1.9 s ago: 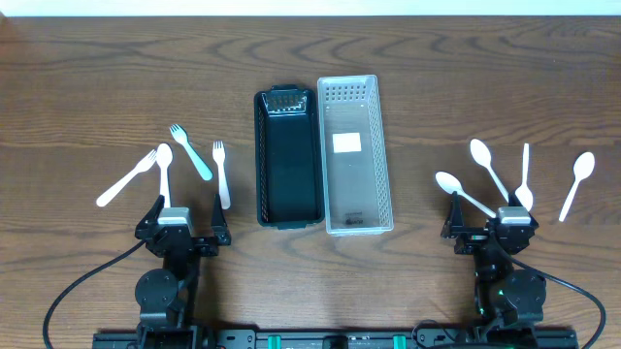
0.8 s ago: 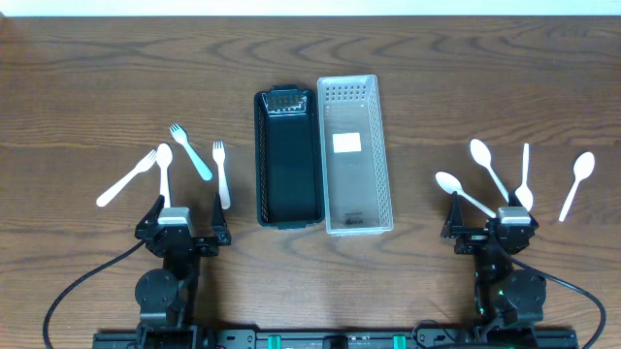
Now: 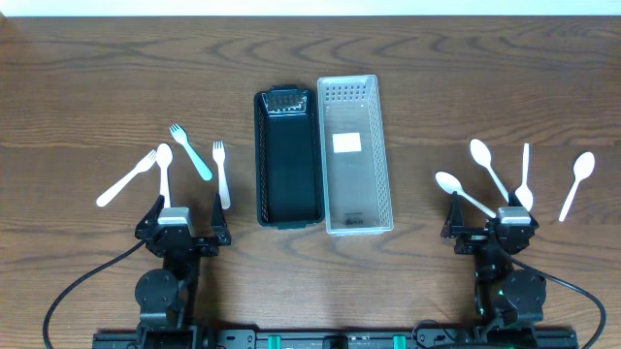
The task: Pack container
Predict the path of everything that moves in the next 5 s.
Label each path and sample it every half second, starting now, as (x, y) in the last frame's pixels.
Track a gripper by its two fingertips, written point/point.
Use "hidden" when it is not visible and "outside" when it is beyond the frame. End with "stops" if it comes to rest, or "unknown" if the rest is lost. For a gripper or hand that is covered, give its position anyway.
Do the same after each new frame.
white plastic spoon: (468, 197) (468, 197) (468, 197) (468, 197) (468, 197) (468, 197) (468, 197) (468, 198) (466, 197) (464, 197) (439, 157)
robot's right gripper: (455, 193)/(509, 193) (446, 195)/(496, 194) (448, 193)/(502, 193) (451, 197)/(503, 181) (442, 192)/(481, 172) (439, 207)/(474, 189) (449, 206)/(475, 192) (456, 204)/(470, 197) (460, 202)/(465, 199) (461, 196)/(462, 196) (434, 151)/(434, 150)

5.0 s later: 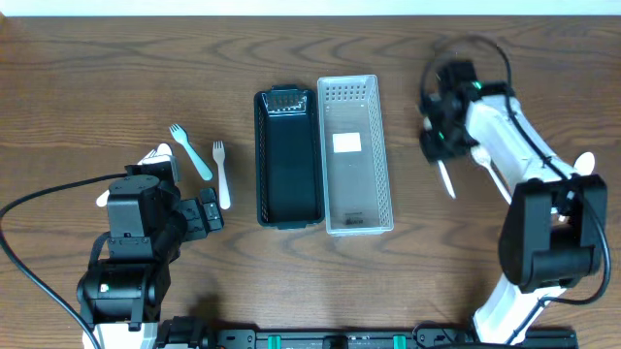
white plastic spoon: (439, 157) (368, 127) (358, 160) stops
white plastic spoon: (492, 172) hidden (492, 172) (492, 172) (492, 172) (492, 172) (492, 172) (490, 172) (484, 174) (475, 164) (429, 125)
robot's right gripper: (434, 151)/(434, 150) (367, 122)/(367, 122) (362, 143)/(377, 142) (412, 105)/(454, 104) (486, 145)/(532, 144) (471, 172)/(513, 167) (467, 178)/(504, 173) (471, 176)/(494, 173) (479, 175)/(485, 174) (482, 172)/(482, 172) (415, 95)/(415, 95)

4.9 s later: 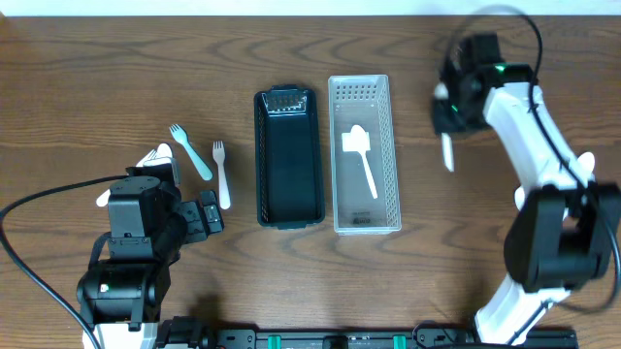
white plastic spoon: (444, 126) (366, 121) (347, 158) stops
white plastic spoon: (524, 180) (524, 180) (524, 180) (524, 180) (524, 180) (524, 180) (524, 180) (526, 180) (463, 165) (401, 151) (357, 151)
robot's right gripper: (437, 115)/(437, 115) (367, 122)/(367, 122) (352, 136)/(373, 136) (524, 98)/(560, 118) (530, 161)/(563, 181) (514, 176)/(546, 193) (515, 178)/(534, 189) (525, 183)/(526, 183) (496, 152)/(496, 152) (389, 111)/(390, 111) (355, 148)/(362, 147)

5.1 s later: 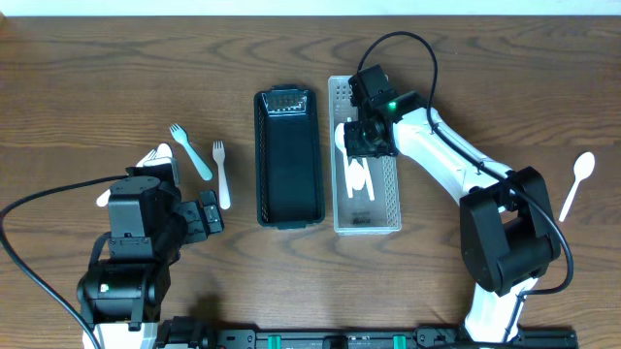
white plastic spoon: (577, 184) (577, 184) (577, 184) (577, 184) (577, 184) (576, 183) (560, 170) (501, 120) (405, 104) (366, 138) (343, 159)
robot's right gripper: (353, 147)/(365, 147) (442, 85)/(465, 90) (576, 137)/(611, 165) (568, 169)/(602, 194) (557, 174)/(589, 196) (565, 179)/(580, 188) (570, 183)/(571, 184) (534, 136)/(535, 136) (382, 107)/(383, 107) (348, 142)/(354, 142) (355, 114)/(376, 111)

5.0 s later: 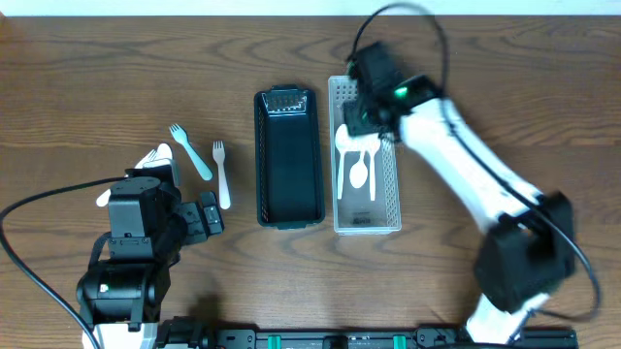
robot's left gripper: (160, 209)/(212, 198) (154, 177)/(207, 164) (172, 131)/(220, 122) (189, 148)/(232, 141) (194, 157)/(235, 151) (206, 151)/(247, 149) (206, 157)/(247, 155) (206, 159)/(247, 157) (214, 158)/(238, 156) (221, 157)/(232, 157) (222, 159)/(230, 158)
robot's right gripper: (355, 114)/(376, 111) (485, 100)/(525, 110) (463, 145)/(499, 153) stops

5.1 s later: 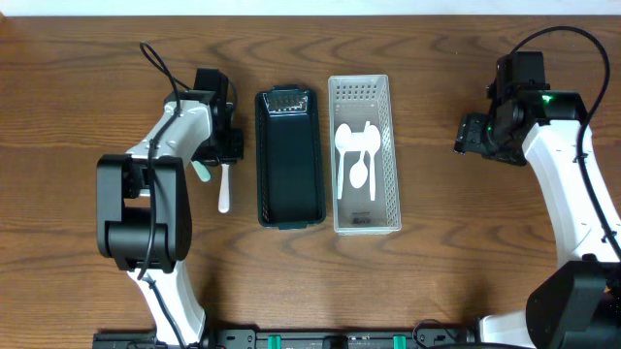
white plastic fork: (225, 178) (237, 148) (280, 169) (279, 178) stops
robot's left gripper: (219, 160)/(228, 160) (234, 123)/(244, 123) (275, 145)/(284, 145) (261, 138)/(294, 139) (146, 95)/(188, 81) (152, 117)/(186, 103) (164, 130)/(197, 115) (165, 134)/(198, 120) (167, 143)/(200, 129) (168, 146)/(201, 132) (175, 143)/(194, 135)

